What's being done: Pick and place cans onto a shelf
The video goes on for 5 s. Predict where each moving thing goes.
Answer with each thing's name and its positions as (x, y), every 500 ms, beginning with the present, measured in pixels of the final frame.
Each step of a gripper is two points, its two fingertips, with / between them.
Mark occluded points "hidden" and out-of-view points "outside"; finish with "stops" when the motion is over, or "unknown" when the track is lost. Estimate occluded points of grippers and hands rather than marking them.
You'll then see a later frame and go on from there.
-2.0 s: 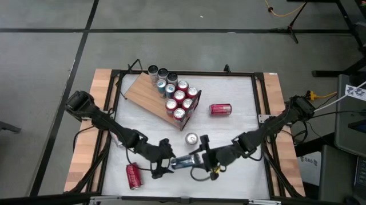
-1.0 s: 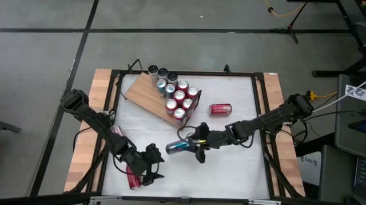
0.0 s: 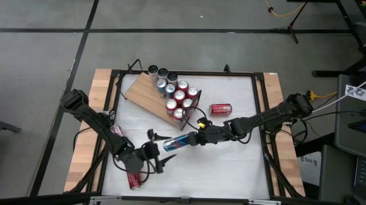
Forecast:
slim blue and silver can: (177, 142) (179, 140) (180, 140) stops
robot's left gripper: (172, 138)/(176, 154) (178, 132)/(183, 147) (179, 132)/(182, 147) (177, 134)/(181, 148) (179, 133)/(183, 147) (180, 131)/(185, 144) (181, 130)/(185, 142) stops

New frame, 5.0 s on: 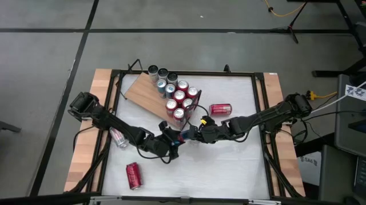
slim blue and silver can: (181, 137) (177, 141) (172, 145) (165, 143) (144, 113) (137, 97) (138, 96) (142, 97) (145, 96) (147, 97) (148, 100)
robot's left gripper: (181, 132)/(184, 141) (178, 136)/(182, 144) (174, 141)/(177, 150) (165, 138)/(169, 147) (142, 109)/(149, 117) (136, 97)/(142, 100) (136, 96)/(142, 98) (142, 100)/(148, 101) (142, 98)/(149, 98) (145, 98)/(152, 99) (146, 100)/(154, 103)
robot's right gripper: (184, 134)/(192, 137) (181, 136)/(188, 138) (176, 134)/(182, 135) (176, 134)/(182, 134) (184, 132)/(187, 127) (192, 119)/(196, 110) (191, 103)/(195, 93) (184, 108)/(187, 98) stops

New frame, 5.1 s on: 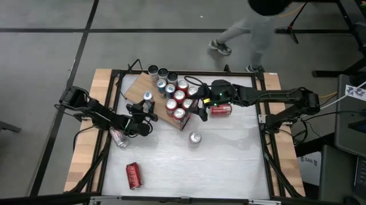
robot's left gripper: (146, 100)/(154, 103) (146, 99)/(154, 102) (146, 99)/(154, 102) (147, 99)/(155, 102) (147, 100)/(155, 102) (147, 100)/(157, 104) (148, 102)/(158, 106) (147, 103)/(156, 108) (149, 109)/(158, 116) (150, 108)/(158, 115) (149, 105)/(155, 109)

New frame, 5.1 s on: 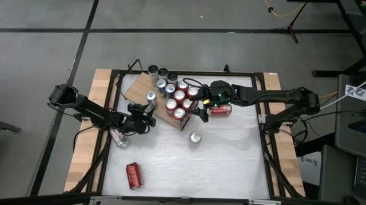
robot's left gripper: (150, 105)/(155, 109) (152, 109)/(156, 112) (155, 108)/(159, 112) (154, 106)/(159, 108) (158, 113)/(161, 117) (150, 93)/(154, 99) (139, 77)/(144, 81) (139, 80)/(145, 84) (143, 82)/(148, 87) stops
robot's right gripper: (188, 111)/(189, 100) (188, 112)/(190, 100) (188, 111)/(190, 99) (188, 111)/(190, 99) (188, 111)/(190, 99) (184, 108)/(186, 96) (166, 106)/(168, 94) (154, 102)/(158, 91) (155, 97)/(160, 85) (154, 106)/(155, 94) (154, 106)/(155, 94)

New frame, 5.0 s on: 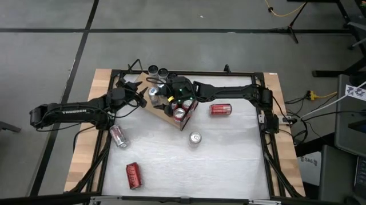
robot's left gripper: (143, 82)/(148, 87) (143, 82)/(148, 87) (144, 83)/(148, 88) (144, 83)/(148, 88) (144, 83)/(148, 88) (144, 85)/(148, 90) (142, 86)/(147, 90) (137, 83)/(143, 87) (147, 102)/(149, 108) (150, 109)/(153, 114) (153, 104)/(157, 109)
robot's right gripper: (154, 106)/(155, 94) (154, 106)/(155, 94) (154, 102)/(155, 96) (154, 100)/(154, 99) (155, 96)/(155, 95) (155, 95)/(155, 95) (156, 94)/(156, 94) (156, 95)/(156, 95) (170, 90)/(170, 90) (174, 89)/(174, 89) (174, 89)/(174, 89)

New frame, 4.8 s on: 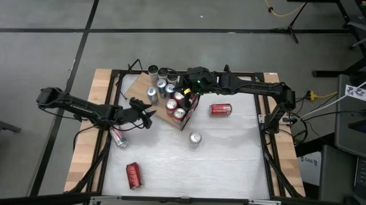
slim blue and silver can: (153, 96) (153, 94) (153, 91) (153, 89) stops
robot's left gripper: (153, 106)/(156, 111) (154, 101)/(158, 106) (153, 96)/(158, 100) (151, 93)/(156, 97) (153, 94)/(158, 98) (141, 90)/(147, 94) (138, 84)/(144, 86) (141, 83)/(146, 86) (144, 87)/(150, 90) (146, 90)/(151, 93) (142, 84)/(148, 87)

